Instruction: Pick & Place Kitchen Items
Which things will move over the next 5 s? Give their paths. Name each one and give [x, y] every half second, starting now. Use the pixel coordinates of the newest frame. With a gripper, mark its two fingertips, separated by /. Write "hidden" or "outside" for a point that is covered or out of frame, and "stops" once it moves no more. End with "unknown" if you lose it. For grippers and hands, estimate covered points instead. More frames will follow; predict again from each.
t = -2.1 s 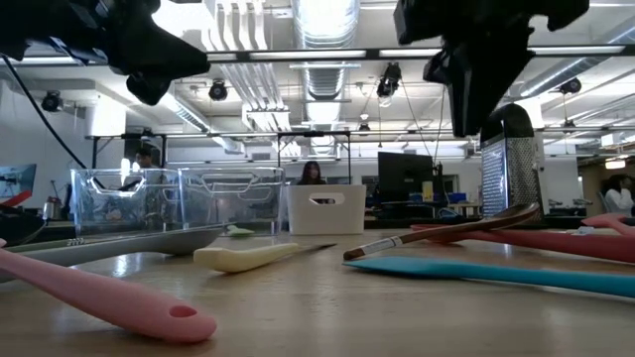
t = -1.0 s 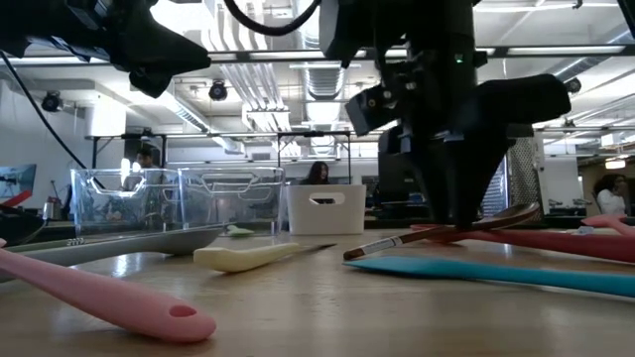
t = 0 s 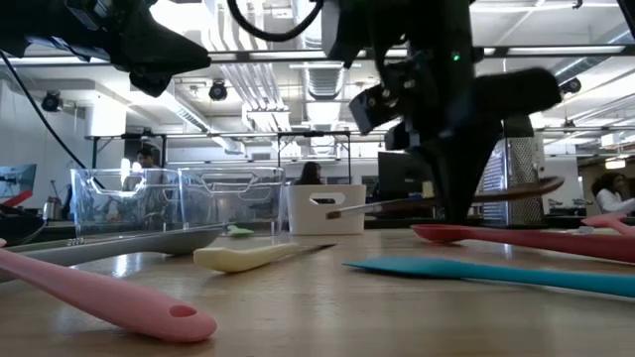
wooden spoon with metal-tipped handle: [451, 200] [405, 75] [368, 54] [330, 33] [316, 26] [305, 35] [254, 72] [202, 110] [176, 149] [155, 185] [130, 202]
robot's left gripper: [209, 60]/[206, 53] [212, 50]/[209, 43] outside outside outside outside outside [210, 73]/[213, 73] [200, 125]/[203, 125] [177, 160]/[180, 161] [165, 184]/[169, 185]
robot's right gripper: [458, 216]/[456, 216] [375, 76]/[375, 78] outside outside outside outside [343, 11]/[349, 23] [346, 49]/[352, 56] [350, 67]/[356, 73] [363, 85]/[366, 88] [362, 84]/[366, 88]

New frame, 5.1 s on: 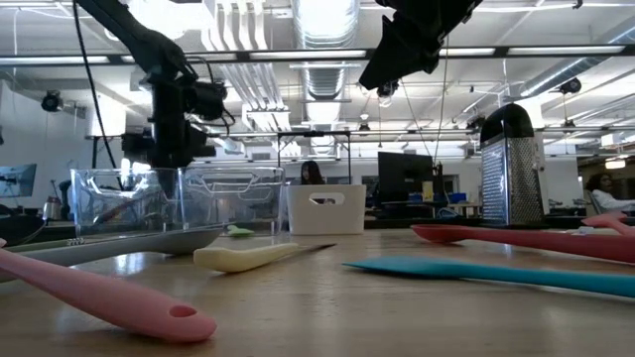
wooden spoon with metal-tipped handle: [125, 205] [127, 222] [134, 229] stops
robot's left gripper: [166, 191]/[170, 192] [168, 209]/[171, 210] [163, 205]/[174, 208] [181, 150]/[193, 149] [230, 57]/[237, 47] [247, 22]/[252, 10] [246, 34]/[247, 18] [204, 100]/[194, 85] [117, 124]/[98, 108] [98, 176]/[80, 168] [77, 216]/[59, 211]
robot's right gripper: [362, 84]/[366, 88] [362, 85]/[365, 88] [362, 84]/[366, 88] [362, 85]/[366, 88] [363, 87]/[368, 91] [366, 89]/[370, 93] stops

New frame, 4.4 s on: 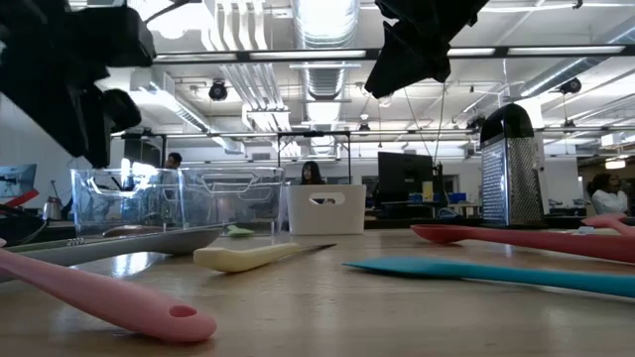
green-handled knife: [48, 246] [48, 246] [48, 246] [48, 246] [48, 246] [64, 242] [84, 236] [99, 175] [184, 114] [261, 97] [287, 109]
pink silicone utensil with hanging hole: [99, 297] [99, 297] [99, 297] [99, 297] [99, 297] [109, 297] [121, 297] stops
robot's left gripper: [101, 163]/[82, 153] [78, 213]/[60, 208] [61, 229]/[45, 222] [52, 247]/[36, 243] [59, 283]/[47, 287] [77, 299]/[74, 301] [103, 238]/[99, 237] [120, 179]/[114, 178] [209, 96]/[202, 99] [254, 95]/[249, 99] [276, 96]/[269, 100]
robot's right gripper: [368, 91]/[374, 96] [367, 91]/[374, 96] [367, 91]/[374, 96] [368, 92]/[375, 98] [369, 94]/[376, 100] [370, 95]/[376, 100] [370, 96]/[376, 101] [368, 94]/[374, 101] [350, 47]/[351, 68] [339, 36]/[342, 59] [335, 53]/[339, 71]

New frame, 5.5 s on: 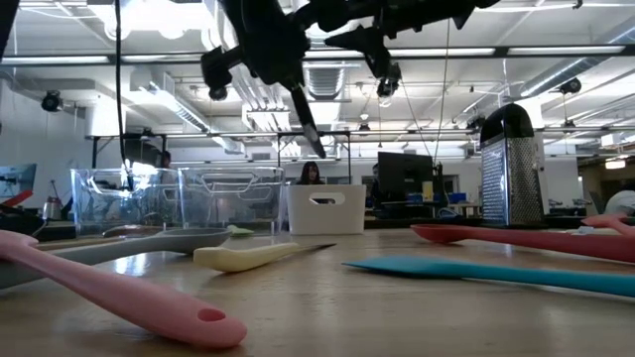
green-handled knife: [304, 112] [321, 97] [338, 89] [348, 83] [357, 77] [366, 70] [375, 66] [380, 63] [379, 74] [375, 78] [366, 88]
robot's left gripper: [297, 83]/[291, 86] [312, 72]/[306, 75] [329, 66]/[323, 70] [333, 61]/[328, 66] [338, 60]/[332, 65] [353, 46]/[347, 52] [361, 41]/[356, 47] [366, 38]/[361, 44] [362, 44]/[357, 49] [363, 42]/[354, 53] [334, 34]/[320, 54]
robot's right gripper: [322, 20]/[323, 39] [318, 15]/[319, 33] [320, 11]/[320, 30] outside/[334, 16] [343, 7]/[337, 26] [351, 11]/[343, 31] outside/[337, 17] [332, 15]/[326, 35] [329, 14]/[327, 19] [328, 21]/[328, 23] [329, 37]/[329, 38]

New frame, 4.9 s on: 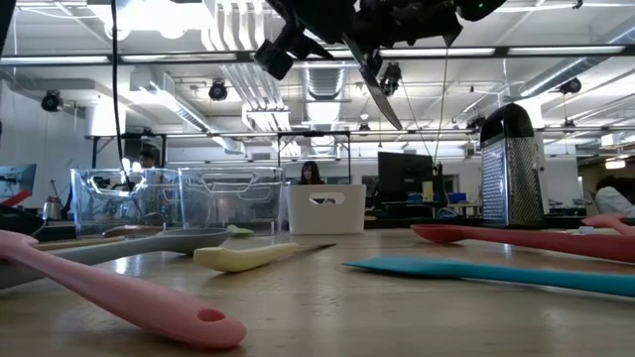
green-handled knife: [372, 81] [341, 114] [315, 145] [313, 167] [316, 187] [323, 201] stops
dark perforated kitchen tool: hidden hidden hidden [380, 22] [406, 33] [446, 58] [401, 23] [373, 2] hidden hidden hidden
robot's left gripper: [342, 34]/[328, 54] [272, 45]/[259, 64] [231, 52]/[219, 71] [225, 57]/[214, 76] [225, 57]/[214, 76] [226, 55]/[215, 74] [226, 55]/[215, 74] [226, 57]/[215, 77] [225, 61]/[218, 77] [196, 34]/[187, 32] [186, 37]/[180, 31]
robot's right gripper: [329, 33]/[329, 34] [309, 70]/[309, 71] [287, 122]/[287, 123] [288, 158]/[288, 159] [293, 169]/[293, 170] [298, 185]/[298, 186] [291, 173]/[295, 179] [285, 105]/[289, 115] [297, 49]/[298, 56] [346, 35]/[346, 35] outside

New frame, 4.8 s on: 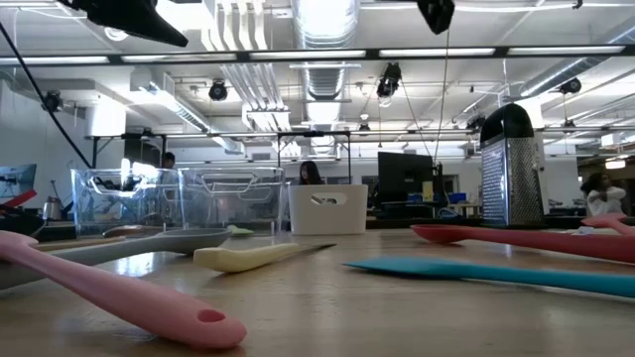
robot's left gripper: [185, 41]/[178, 38] [176, 23]/[169, 13] [172, 14]/[165, 4] [176, 21]/[170, 15] [178, 25]/[173, 25] [179, 31]/[177, 34] [176, 35]/[178, 37] [178, 39]/[181, 38] stops
robot's right gripper: outside outside outside [489, 112]/[490, 112] [586, 160]/[586, 160] [604, 153]/[604, 153] [601, 163]/[600, 163] [628, 204]/[627, 204] [631, 207]/[598, 204] outside/[607, 219] outside/[626, 247]

